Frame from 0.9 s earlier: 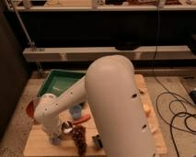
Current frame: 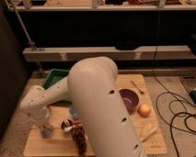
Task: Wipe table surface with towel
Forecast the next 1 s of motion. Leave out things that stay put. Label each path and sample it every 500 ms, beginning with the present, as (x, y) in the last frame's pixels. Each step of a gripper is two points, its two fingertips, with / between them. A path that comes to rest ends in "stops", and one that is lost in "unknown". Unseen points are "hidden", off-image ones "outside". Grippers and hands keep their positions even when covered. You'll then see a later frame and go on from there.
blue-gray towel: (47, 132) (39, 132) (32, 140)
robot's right gripper: (43, 128)/(42, 129) (36, 129)/(35, 130) (28, 138)/(27, 139)

